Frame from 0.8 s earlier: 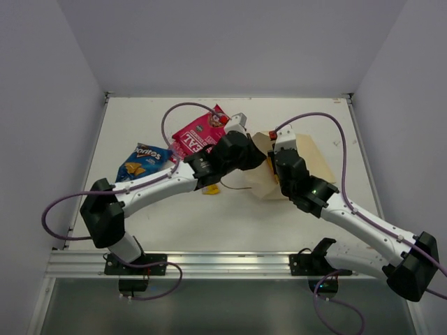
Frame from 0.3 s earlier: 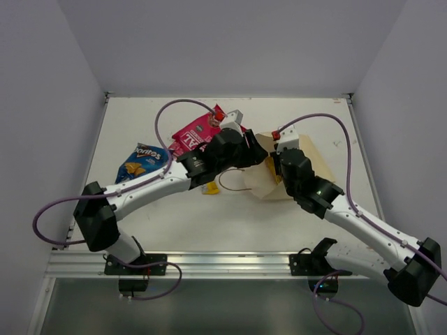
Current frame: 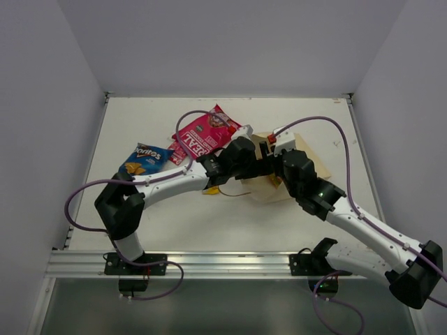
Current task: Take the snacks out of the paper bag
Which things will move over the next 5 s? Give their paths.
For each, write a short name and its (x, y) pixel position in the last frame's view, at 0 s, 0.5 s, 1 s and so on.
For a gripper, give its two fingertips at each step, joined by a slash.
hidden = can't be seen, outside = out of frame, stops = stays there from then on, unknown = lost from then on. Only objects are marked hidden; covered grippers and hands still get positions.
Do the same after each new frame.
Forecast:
paper bag: (286, 167) (282, 165) (278, 165) (276, 166) (276, 166) (277, 167) (288, 165) (295, 165) (294, 166) (286, 164) (285, 152)
Fox's candy packet: (277, 172) (274, 171) hidden hidden hidden (261, 163) (256, 158) (213, 142) (180, 174) (174, 194) (175, 200)
robot's left gripper: (254, 172)/(275, 168) (255, 178)/(276, 171) (253, 181)/(273, 172) (257, 178)/(276, 169) (264, 173)/(269, 171) (265, 172)/(265, 172) (258, 153)/(258, 153) (217, 137)/(217, 137) (178, 174)/(178, 174) (162, 205)/(181, 192) (156, 195)/(179, 187)
robot's right gripper: (277, 152)/(277, 152) (270, 151)/(271, 151) (266, 152)/(266, 152) (262, 154)/(262, 154) (261, 157)/(261, 157) (264, 156)/(264, 156) (276, 151)/(276, 151) (285, 152)/(285, 152) (289, 154)/(289, 154) (287, 152)/(288, 152) (289, 131)/(289, 131)

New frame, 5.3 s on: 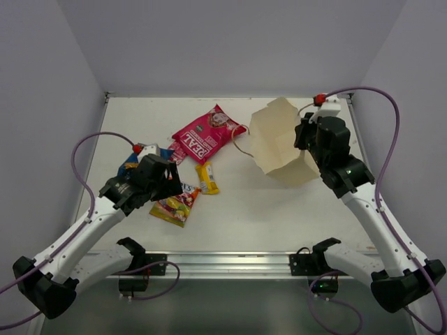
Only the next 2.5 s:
robot's left gripper: (155, 193)/(180, 187) (136, 171)/(164, 165) (107, 156)/(138, 148) (103, 154)/(135, 146) (86, 143)/(120, 134) (59, 151)/(94, 141)
robot's right gripper: (297, 127)/(297, 127) (307, 120)/(307, 120) (310, 124)/(310, 124) (307, 117)/(329, 124) (352, 122)/(390, 123) (363, 162)/(403, 158)

